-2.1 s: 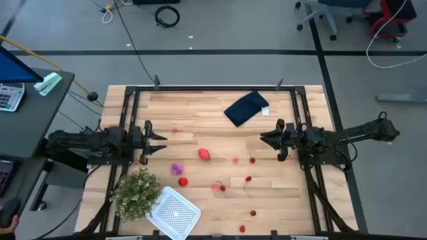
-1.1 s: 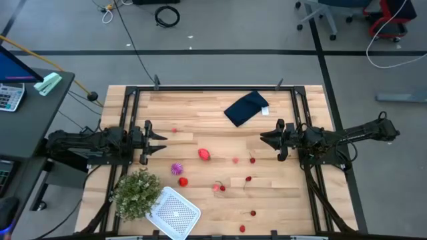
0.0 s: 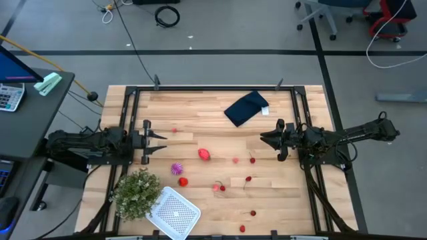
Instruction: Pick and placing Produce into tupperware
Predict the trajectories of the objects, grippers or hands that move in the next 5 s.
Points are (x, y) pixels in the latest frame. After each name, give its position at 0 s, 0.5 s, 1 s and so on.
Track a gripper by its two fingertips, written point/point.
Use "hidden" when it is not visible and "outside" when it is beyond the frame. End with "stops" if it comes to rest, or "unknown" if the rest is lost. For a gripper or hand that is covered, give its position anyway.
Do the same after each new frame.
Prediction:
robot's left gripper: (167, 139)/(167, 146) (163, 134)/(163, 142) (163, 134)/(162, 141) (164, 134)/(162, 139) (163, 131)/(162, 136) stops
robot's right gripper: (260, 138)/(260, 135) (260, 138)/(260, 135) (260, 138)/(260, 135) (261, 134)/(261, 130) (255, 153)/(256, 150) (253, 157)/(254, 153) (248, 158)/(250, 151) (248, 156)/(250, 150) (248, 156)/(250, 150) (251, 153)/(252, 151) (251, 148)/(251, 148)

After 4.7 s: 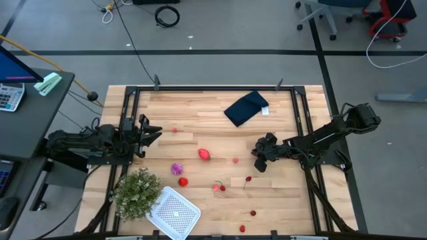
robot's left gripper: (162, 128)/(162, 133) (162, 128)/(162, 133) (161, 127)/(161, 131) (161, 127)/(161, 131) (162, 128)/(161, 132) (162, 128)/(161, 132) (160, 127)/(160, 130) (162, 124)/(165, 127) (170, 131)/(172, 134) (172, 128)/(176, 134) (170, 123)/(175, 129)
robot's right gripper: (252, 153)/(252, 151) (241, 143)/(241, 143) (201, 181)/(201, 181) (175, 205)/(175, 205) (169, 210)/(169, 209) (169, 205)/(166, 198) (216, 167)/(216, 160) (240, 145)/(244, 140) (248, 141)/(251, 137) (245, 135)/(249, 131) (246, 133)/(249, 129)

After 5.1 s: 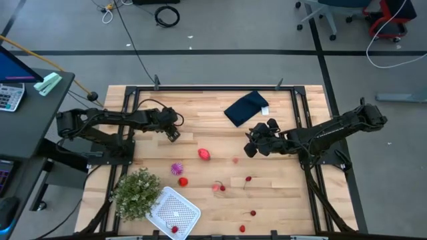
dark red cherry: (175, 229) (175, 229) (175, 229) (175, 229) (175, 229) (175, 229) (175, 229) (175, 229) (175, 225) (177, 212) (180, 186)
white plastic basket: (173, 213) (173, 213) (173, 213) (173, 213) (173, 213) (173, 213) (173, 213) (173, 213) (175, 211) (178, 205) (183, 195)
robot's left gripper: (170, 122)/(175, 128) (174, 121)/(179, 127) (173, 121)/(179, 127) (173, 123)/(179, 128) (172, 124)/(178, 129) (175, 125)/(179, 129) (185, 130)/(186, 131) (189, 171)/(189, 173) (173, 197)/(172, 200) (173, 195)/(172, 203) (175, 192)/(175, 200)
robot's right gripper: (246, 134)/(249, 130) (245, 135)/(249, 131) (245, 135)/(249, 131) (245, 136)/(249, 132) (245, 136)/(249, 132) (245, 136)/(249, 132) (245, 136)/(249, 132) (246, 136)/(249, 133) (246, 136)/(249, 133) (245, 143)/(247, 139) (245, 150)/(246, 145)

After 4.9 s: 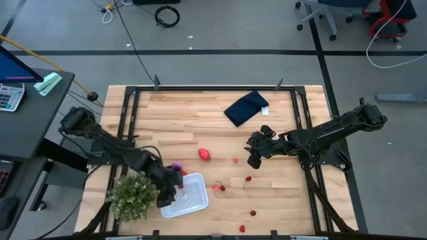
pink cherry: (236, 161) (236, 161) (236, 161) (235, 160) (231, 159) (211, 167) (189, 187) hidden (198, 182) stops
robot's left gripper: (175, 193)/(174, 201) (186, 178)/(184, 185) (194, 156)/(192, 165) (194, 153)/(193, 161) (194, 153)/(193, 161) (198, 149)/(197, 157) (199, 136)/(199, 143) (196, 134)/(197, 139) stops
robot's right gripper: (244, 148)/(247, 143) (244, 157)/(245, 151) (235, 165)/(237, 155) (234, 165)/(236, 157) (231, 159)/(232, 156) (206, 175)/(205, 170) (189, 194)/(187, 189) (194, 186)/(192, 176) (237, 180)/(237, 172) (248, 182)/(249, 174) (249, 183)/(250, 176)

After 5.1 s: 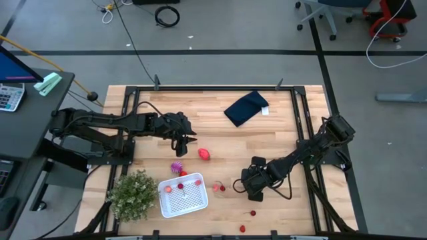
dark red cherry: hidden hidden (201, 173) (192, 182) (191, 188) (195, 187) stops
robot's left gripper: (196, 134)/(197, 139) (197, 134)/(197, 139) (198, 131)/(199, 135) (199, 123)/(200, 127) (198, 124)/(199, 128) (195, 135)/(194, 141) (202, 145)/(199, 155) (204, 147)/(201, 157) (205, 146)/(201, 158) (207, 147)/(203, 158) (208, 149)/(204, 160)
robot's right gripper: (249, 183)/(250, 176) (243, 178)/(243, 175) (209, 168)/(209, 166) (189, 187)/(188, 183) (195, 187)/(193, 179) (223, 176)/(224, 168) (236, 162)/(239, 155) (250, 154)/(253, 147) (256, 149)/(259, 143) stops

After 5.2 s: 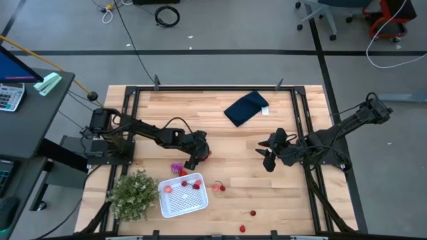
large red strawberry: (205, 155) (204, 155) (205, 151) (190, 179) (186, 194) (188, 193) (190, 190) stops
robot's left gripper: (208, 149)/(205, 160) (208, 150)/(206, 159) (210, 147)/(208, 157) (197, 177)/(194, 187) (191, 189)/(189, 199) (194, 188)/(191, 200) (194, 178)/(190, 188) (171, 145)/(171, 155) (167, 154)/(166, 164) (172, 156)/(171, 168) (177, 160)/(175, 172)
robot's right gripper: (255, 150)/(258, 144) (255, 150)/(258, 144) (255, 150)/(258, 144) (255, 150)/(258, 144) (255, 151)/(258, 145) (255, 151)/(258, 145) (255, 151)/(258, 145) (255, 151)/(258, 145) (255, 151)/(258, 145) (255, 144)/(259, 139) (255, 141)/(259, 136)

